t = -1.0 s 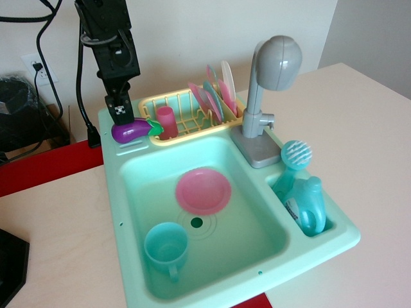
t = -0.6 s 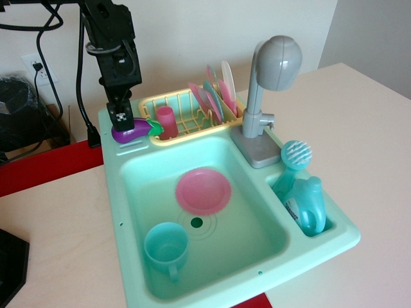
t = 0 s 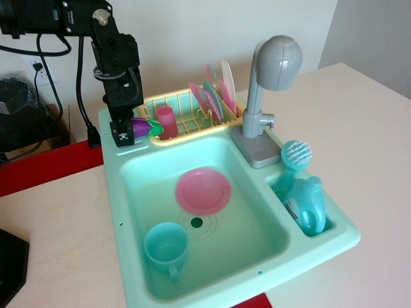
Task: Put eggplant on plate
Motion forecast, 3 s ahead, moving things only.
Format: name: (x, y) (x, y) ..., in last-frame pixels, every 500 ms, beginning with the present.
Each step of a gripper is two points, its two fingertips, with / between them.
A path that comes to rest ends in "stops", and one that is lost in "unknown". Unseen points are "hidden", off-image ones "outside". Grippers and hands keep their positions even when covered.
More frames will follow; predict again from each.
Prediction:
purple toy eggplant: (136, 130) (133, 131) (138, 126) (175, 134) (196, 173) (194, 184) (184, 186)
pink plate: (203, 191) (203, 191) (203, 191) (203, 191) (203, 191) (200, 194) (190, 196)
black robot gripper: (126, 146)/(122, 125) (124, 151)/(120, 129) (128, 145)/(127, 127) (172, 148)/(170, 132) (191, 189)/(191, 171) (194, 198)/(193, 180) (196, 200)/(192, 180)

